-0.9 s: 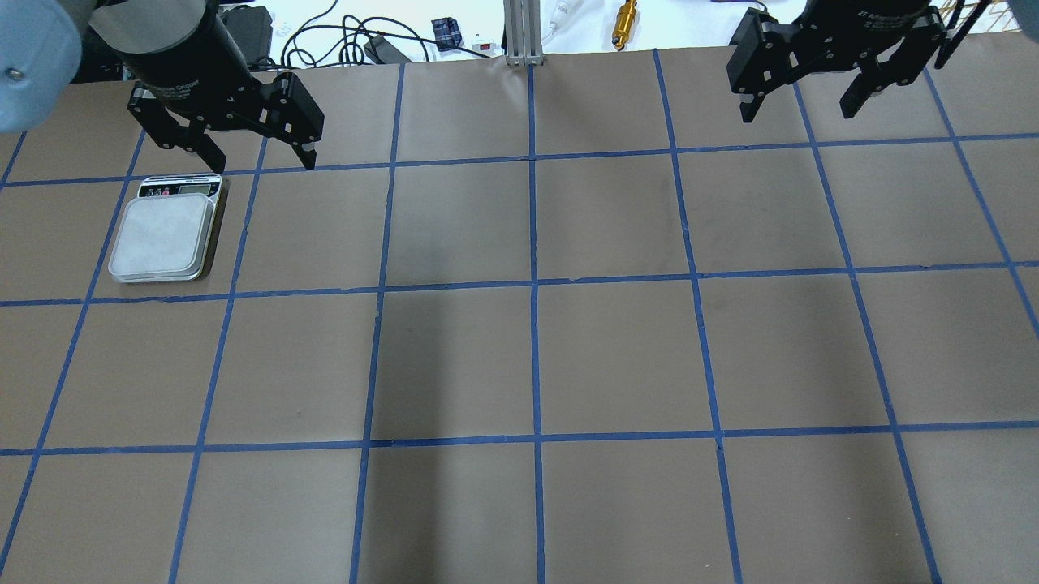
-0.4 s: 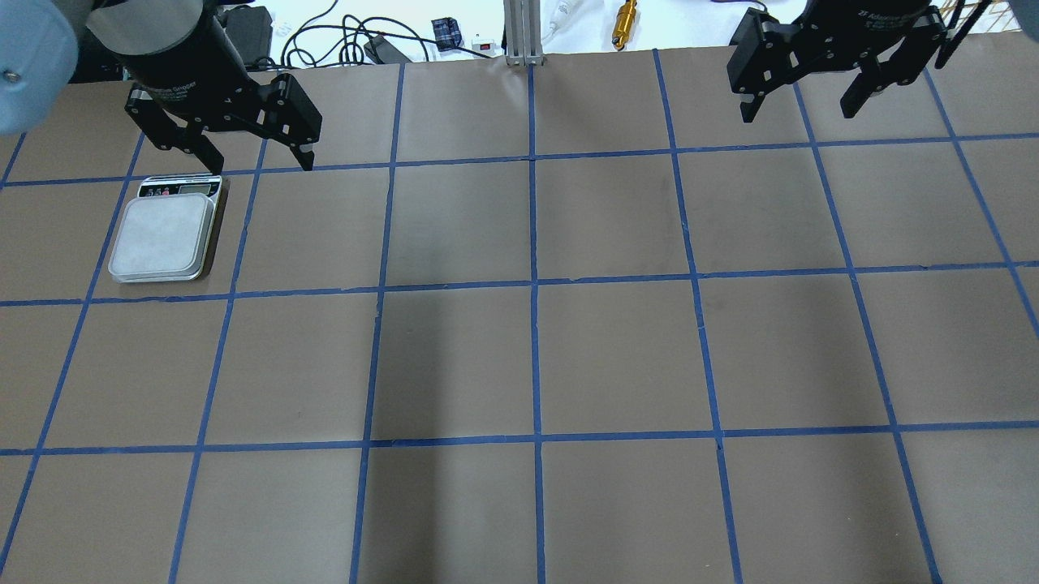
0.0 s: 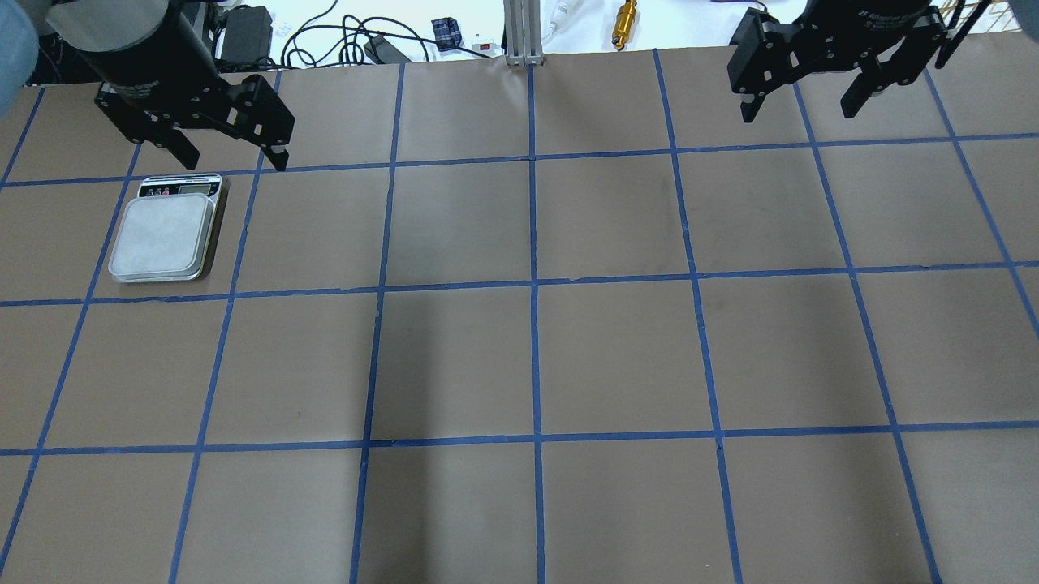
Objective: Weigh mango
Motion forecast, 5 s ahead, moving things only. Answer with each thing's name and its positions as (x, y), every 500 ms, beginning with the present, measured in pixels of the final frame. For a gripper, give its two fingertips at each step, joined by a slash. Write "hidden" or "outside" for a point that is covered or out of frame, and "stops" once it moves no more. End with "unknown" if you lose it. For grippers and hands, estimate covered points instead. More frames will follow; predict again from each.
robot's left gripper: (200, 164)/(282, 165) (86, 166)/(160, 181) outside outside outside outside outside outside outside outside outside

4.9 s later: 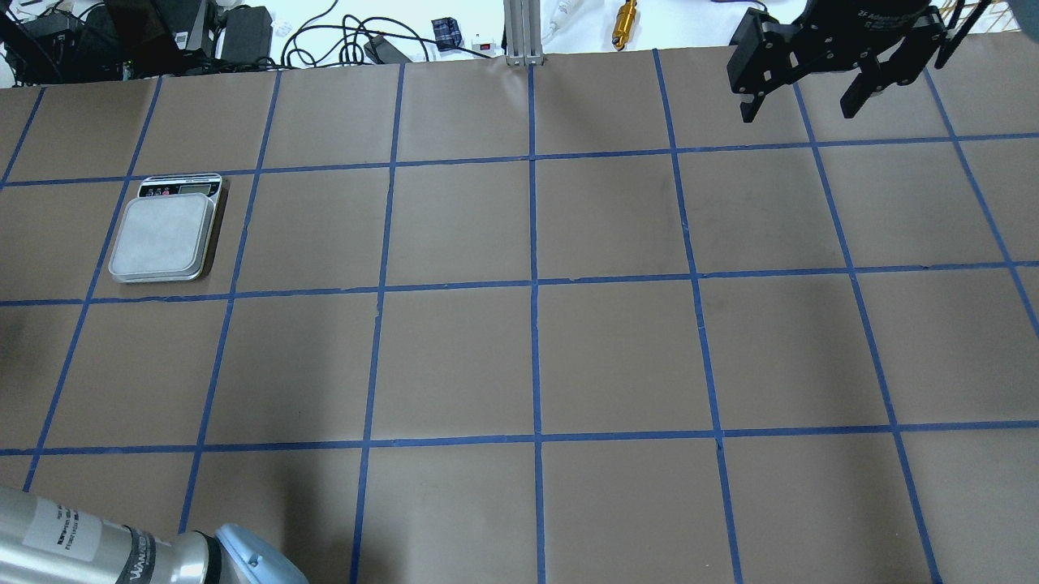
red and yellow mango: hidden hidden hidden (125, 195) (143, 212) stops
robot's left gripper: outside outside (61, 175)/(51, 210) (134, 195)/(128, 226) (153, 212)/(148, 242) (154, 209)/(148, 248) (127, 179)/(125, 226) (68, 170)/(82, 216) (33, 199)/(73, 239) (121, 200)/(191, 215) (236, 214)/(317, 211)

